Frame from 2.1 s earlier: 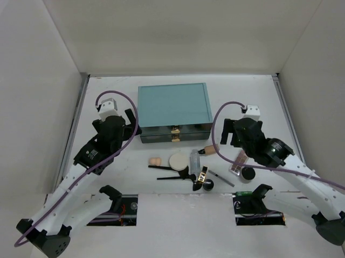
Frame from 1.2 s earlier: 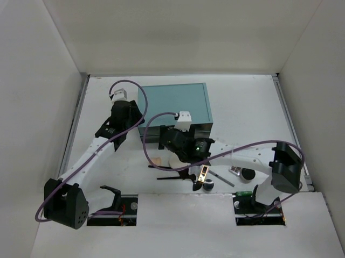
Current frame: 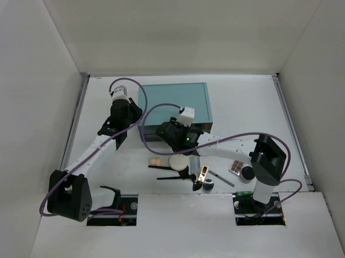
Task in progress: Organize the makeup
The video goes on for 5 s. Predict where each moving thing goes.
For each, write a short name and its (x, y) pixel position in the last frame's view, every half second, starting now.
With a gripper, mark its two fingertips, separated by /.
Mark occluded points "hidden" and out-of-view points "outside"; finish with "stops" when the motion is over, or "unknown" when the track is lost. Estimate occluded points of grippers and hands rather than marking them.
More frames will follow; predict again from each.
small shiny round jar: (208, 185) (208, 185) (208, 185) hidden hidden hidden (194, 139) (196, 139) (196, 141) stops
robot's left gripper: (138, 111)/(141, 110) (138, 111)/(141, 110) (140, 105)/(143, 104) (130, 112)/(147, 105) (127, 112)/(147, 106) (123, 132)/(144, 129) (126, 140)/(146, 139) (137, 144)/(157, 147) (155, 151)/(175, 159) (201, 177)/(214, 192) (202, 171)/(213, 181)
robot's right gripper: (171, 130)/(179, 132) (170, 145)/(179, 147) (166, 153)/(181, 153) (191, 180)/(206, 179) (203, 185)/(220, 186) (201, 183)/(211, 183) (189, 143)/(199, 142) (193, 129)/(203, 129) (190, 128)/(204, 128) (225, 122)/(238, 127) (234, 126)/(247, 132)

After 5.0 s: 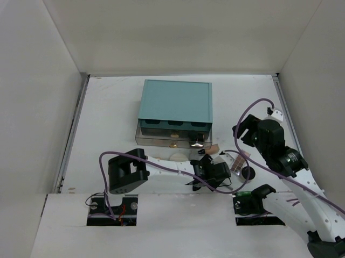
clear plastic bottle: (195, 163) (194, 162) (194, 162) (191, 162) (191, 162) (191, 162) (191, 164) (190, 171) (188, 183) (189, 184) hidden
robot's left gripper: (202, 171)/(213, 181) (201, 171)/(206, 175) (208, 170)/(211, 173) (183, 129)/(187, 132) (169, 125)/(179, 128) (153, 120)/(175, 126) (133, 126)/(156, 127) (130, 126)/(153, 127) (129, 128)/(151, 129) (126, 130)/(148, 129) (125, 131)/(147, 130)
robot's right gripper: (234, 127)/(247, 132) (239, 128)/(251, 134) (237, 136)/(249, 142) (221, 146)/(234, 149) (197, 167)/(210, 164) (182, 161)/(195, 160) (185, 163)/(197, 163) (190, 167)/(197, 167) (187, 176)/(187, 176) (179, 185)/(193, 181) (183, 186)/(192, 184)

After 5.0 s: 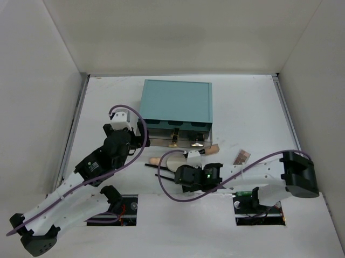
clear drawer with gold handle: (174, 135) (174, 135) (174, 135) (174, 135) (174, 135) (175, 132) (176, 128) stops
small shiny round jar: (197, 142) hidden (197, 142) (197, 142) (197, 142) (198, 136) (199, 131) stops
black and gold lipstick: (175, 136) (175, 136) (175, 136) (181, 137) (181, 136) (182, 133) hidden hidden hidden hidden hidden
clear plastic bottle: hidden (178, 131) (173, 133) (161, 134) (160, 135) (161, 133) (162, 124) (161, 123) (161, 123) hidden hidden
beige foundation tube with black cap: (209, 150) (209, 150) (209, 150) (209, 150) (209, 150) hidden hidden hidden hidden hidden (181, 120)
robot's left gripper: (125, 131)/(147, 130) (121, 132)/(143, 130) (121, 133)/(143, 131) (142, 136)/(163, 140) (191, 163)/(206, 179) (197, 155)/(212, 168) (196, 149)/(210, 162) (211, 149)/(219, 158) (213, 151)/(217, 156) (209, 131)/(213, 137) (179, 118)/(182, 123)
robot's right gripper: (183, 186)/(192, 184) (177, 137)/(186, 132) (172, 135)/(179, 129) (198, 111)/(216, 106) (229, 119)/(247, 122) (230, 121)/(247, 124) (232, 120)/(250, 123) (233, 119)/(250, 123) (236, 119)/(253, 123) (239, 118)/(256, 122) (236, 118)/(253, 123)

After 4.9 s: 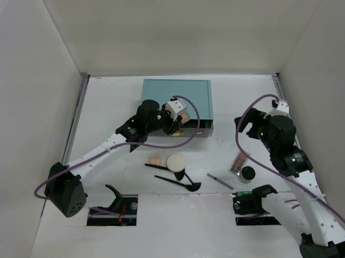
beige foundation tube with black cap: (181, 119) (179, 125) (178, 121) hidden hidden hidden hidden (169, 123) stops
round jar with black lid: (247, 174) (247, 174) (247, 174) (247, 174) (247, 174) (247, 174) (247, 174) (247, 174) (247, 173) (247, 165) (230, 133)
robot's left gripper: (179, 118)/(183, 123) (177, 123)/(178, 128) (177, 118)/(179, 124) (180, 119)/(181, 125) (179, 119)/(180, 127) (176, 111)/(181, 130) (166, 102)/(187, 111) (147, 131)/(168, 132) (134, 130)/(155, 127) (133, 130)/(154, 127) (132, 133)/(153, 131)
robot's right gripper: (236, 118)/(253, 123) (234, 120)/(251, 124) (234, 122)/(250, 126) (234, 122)/(250, 126) (235, 122)/(251, 125) (235, 122)/(252, 126) (241, 134)/(257, 145) (242, 157)/(257, 171) (243, 166)/(252, 183) (243, 165)/(249, 178) (210, 124)/(222, 130)

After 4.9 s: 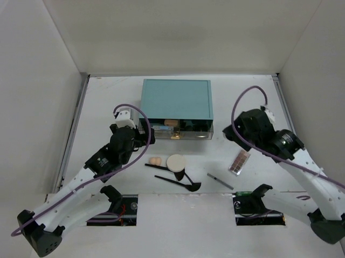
clear plastic bottle: (161, 128) (161, 128) (161, 128) (161, 128) (161, 128) (160, 128) (155, 128) hidden (153, 128) stops
round jar with black lid: (230, 133) hidden hidden (183, 126) (179, 127) (177, 127) hidden hidden hidden hidden hidden
robot's left gripper: (132, 131)/(153, 129) (131, 135)/(152, 133) (128, 135)/(150, 134) (127, 135)/(149, 133) (127, 135)/(149, 134) (130, 135)/(152, 134) (131, 134)/(153, 134) (164, 132)/(185, 140) (229, 150)/(244, 166) (228, 161)/(241, 177) (233, 163)/(240, 171)
robot's right gripper: (224, 131)/(235, 140) (182, 116)/(195, 113) (178, 119)/(192, 116) (180, 124)/(194, 123) (182, 123)/(197, 122) (180, 127)/(186, 127) (169, 126)/(172, 125) (210, 109)/(217, 110) (273, 126)/(286, 143) (271, 128)/(284, 144) (271, 128)/(284, 144)

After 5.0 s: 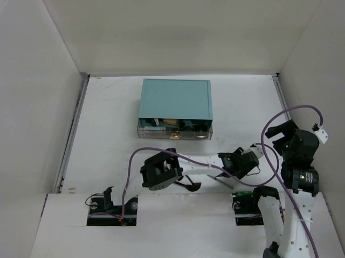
eyeshadow palette: hidden hidden hidden (216, 121) (206, 120) (203, 125) (201, 126) hidden hidden hidden hidden
robot's left gripper: (233, 163)/(240, 171) (223, 158)/(229, 167) (228, 146)/(234, 157) (202, 119)/(208, 128) (194, 119)/(197, 125) (195, 125)/(198, 131) (192, 125)/(195, 131) (190, 120)/(196, 131) (179, 103)/(192, 115) (135, 103)/(154, 100) (127, 108)/(146, 104)
robot's right gripper: (271, 128)/(284, 144) (272, 127)/(284, 143) (272, 125)/(284, 141) (271, 124)/(283, 140) (270, 124)/(282, 139) (269, 124)/(281, 139) (269, 123)/(281, 138) (268, 123)/(280, 138) (240, 127)/(256, 135) (206, 150)/(219, 146) (199, 173)/(213, 165)

